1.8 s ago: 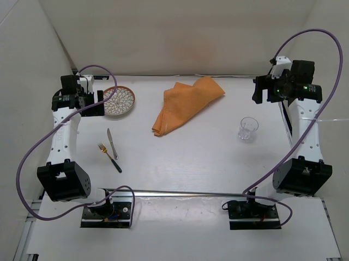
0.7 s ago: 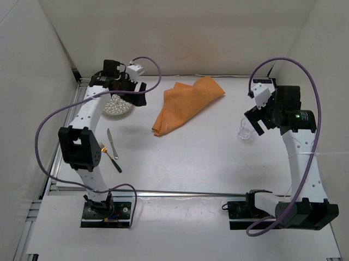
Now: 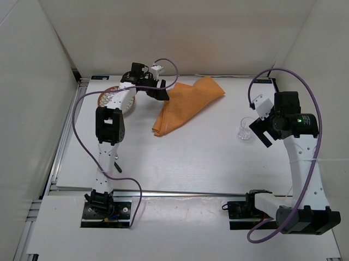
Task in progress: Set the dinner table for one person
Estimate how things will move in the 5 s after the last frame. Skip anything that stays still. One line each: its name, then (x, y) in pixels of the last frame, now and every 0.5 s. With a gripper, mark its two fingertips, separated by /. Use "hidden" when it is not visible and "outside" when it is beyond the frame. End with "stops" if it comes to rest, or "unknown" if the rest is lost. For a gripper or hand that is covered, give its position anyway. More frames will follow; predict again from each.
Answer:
orange cloth placemat: (187, 105) (187, 105) (189, 109) (191, 114) (192, 117) (193, 117) (187, 119) (177, 123) (174, 125) (174, 125) (177, 126)
robot's left gripper: (161, 95)/(169, 99) (170, 98)/(170, 98) (182, 104)/(182, 104) (201, 141)/(209, 149) (163, 111)/(174, 114) (160, 126)/(168, 126) (166, 130)/(166, 130) (147, 138)/(147, 138) stops
robot's right gripper: (267, 139)/(286, 125) (264, 133)/(282, 119) (260, 134)/(278, 121) (262, 134)/(280, 120) (258, 131)/(277, 118) (256, 127)/(274, 115) (250, 127)/(268, 115) (207, 114)/(207, 114) (173, 130)/(173, 130) (168, 137)/(168, 137) (185, 143)/(185, 143)

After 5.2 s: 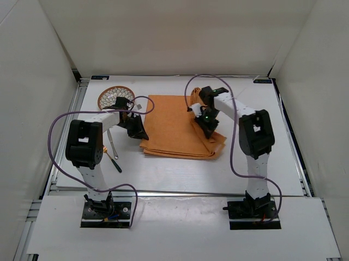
orange cloth placemat: (181, 127) (188, 128) (186, 129) stops
robot's left gripper: (148, 139)/(148, 139) (147, 139)/(147, 139) (145, 141)/(145, 141) (144, 145)/(144, 145) (143, 145)/(143, 145) (143, 143)/(144, 143) (141, 144)/(145, 142) (134, 133)/(148, 130) (94, 116)/(107, 109) (97, 116)/(107, 108) (106, 110)/(107, 109)
robot's right gripper: (207, 138)/(207, 138) (213, 116)/(213, 116) (205, 119)/(205, 119) (208, 115)/(208, 115) (208, 111)/(208, 111) (208, 111)/(208, 111) (209, 109)/(209, 109) (207, 109)/(213, 104) (211, 94)/(225, 78) (226, 108)/(241, 92) (230, 112)/(246, 95)

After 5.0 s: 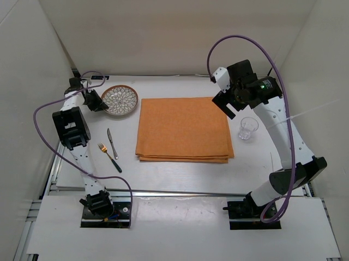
flower-patterned plate: (119, 100) (123, 100) (113, 90) (159, 103) (179, 120) (186, 123) (186, 120) (182, 123) stops
robot's left gripper: (107, 109)/(108, 108) (109, 106)/(110, 106) (100, 96)/(101, 96) (146, 113)/(147, 113) (164, 119)/(165, 119) (171, 121)/(171, 120) (171, 119)/(172, 119) (168, 123)/(168, 123) (166, 127)/(172, 125) (152, 113)/(164, 109) (109, 105)/(124, 103)
robot's right gripper: (230, 112)/(246, 95) (233, 114)/(249, 98) (235, 117)/(251, 102) (240, 113)/(258, 98) (249, 110)/(269, 96) (250, 110)/(270, 97) (250, 111)/(270, 98) (247, 111)/(266, 98) (246, 111)/(265, 99) (241, 131)/(255, 118) (239, 130)/(248, 120)

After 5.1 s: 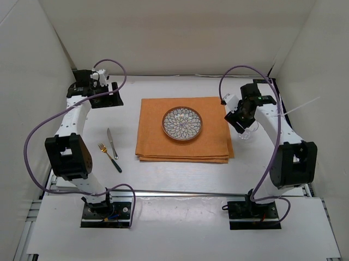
clear drinking glass: (248, 128) (245, 127) (232, 117) (217, 107) (213, 101) stops
robot's left gripper: (107, 105)/(122, 104) (100, 113)/(116, 111) (97, 118)/(114, 116) (94, 126)/(112, 124) (92, 128)/(109, 125) (92, 129)/(109, 126) (99, 144)/(116, 139) (105, 150)/(120, 144) (108, 148)/(120, 143) (113, 148)/(121, 145) (116, 144)/(118, 143)
robot's right gripper: (238, 131)/(247, 122) (239, 132)/(240, 130) (235, 110)/(235, 110) (213, 109)/(213, 109) (210, 106)/(210, 106) (206, 108)/(213, 99) (201, 82)/(214, 65) (221, 104)/(234, 88) (227, 99)/(242, 83) (225, 92)/(240, 76) (225, 91)/(241, 74)

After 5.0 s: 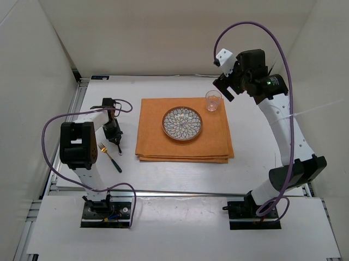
silver table knife: (117, 140) (118, 139) (131, 136) (165, 129) (204, 127) (210, 131) (214, 133) stops
robot's left gripper: (116, 143)/(118, 143) (117, 142)/(118, 142) (127, 138)/(128, 138) (165, 131)/(166, 132) (204, 135)/(205, 135) (210, 134)/(211, 134) (214, 136)/(214, 136) (214, 138)/(215, 138) (213, 138)/(218, 137) (209, 128)/(223, 125) (120, 126)/(137, 121)
robot's right gripper: (225, 91)/(241, 74) (227, 89)/(243, 72) (227, 89)/(244, 72) (233, 85)/(251, 68) (242, 82)/(261, 66) (244, 79)/(264, 63) (244, 80)/(264, 64) (244, 81)/(264, 66) (244, 83)/(264, 68) (245, 82)/(266, 67) (246, 89)/(266, 75)

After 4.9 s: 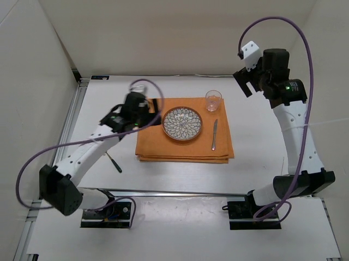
gold fork with dark handle: (110, 158) (110, 158) (110, 158) (121, 147) (138, 129) (150, 125) (151, 134) (152, 133) stops
robot's left gripper: (143, 121)/(161, 119) (101, 155)/(114, 146) (107, 163)/(116, 157) (110, 156)/(110, 155) (136, 123)/(136, 123) (152, 129)/(152, 129) (152, 139)/(153, 138) (153, 136)/(154, 136) (153, 137)/(154, 137) (146, 136)/(159, 131) (121, 119)/(136, 113)
robot's right gripper: (247, 85)/(268, 71) (239, 85)/(257, 71) (233, 80)/(250, 65) (235, 77)/(252, 61) (240, 79)/(258, 63) (241, 80)/(259, 64) (241, 80)/(259, 64) (241, 81)/(259, 65) (241, 81)/(259, 65) (241, 81)/(259, 65) (251, 84)/(270, 70)

